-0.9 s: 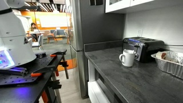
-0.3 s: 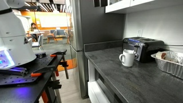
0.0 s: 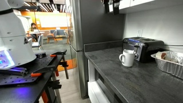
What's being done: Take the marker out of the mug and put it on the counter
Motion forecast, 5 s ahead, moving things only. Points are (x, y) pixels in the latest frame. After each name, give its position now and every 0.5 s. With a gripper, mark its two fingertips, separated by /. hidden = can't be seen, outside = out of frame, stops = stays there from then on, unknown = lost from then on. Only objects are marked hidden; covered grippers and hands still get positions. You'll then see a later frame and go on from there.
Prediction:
marker with orange-red cap: (130, 58) (130, 58) (130, 58) (130, 58) (130, 58) (130, 58) (130, 58) (130, 58) (130, 58) (132, 51) (135, 46)
gripper: (117, 14)/(108, 13) (128, 33)/(118, 30) (137, 48)/(126, 44) (139, 48)/(127, 44) (134, 48)/(125, 45) (133, 48)/(127, 47) (135, 52)/(130, 50) (133, 55)/(129, 53) (133, 55)/(130, 54) (135, 47)/(133, 47) (141, 38)/(139, 38)

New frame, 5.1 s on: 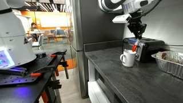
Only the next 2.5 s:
marker with orange-red cap: (136, 45) (121, 57) (118, 65) (121, 69) (122, 72) (122, 72)
gripper: (141, 39)/(138, 38) (127, 54)/(125, 52) (124, 64)/(122, 62) (127, 69)/(125, 65) (144, 61)/(135, 55) (144, 53)/(134, 48)

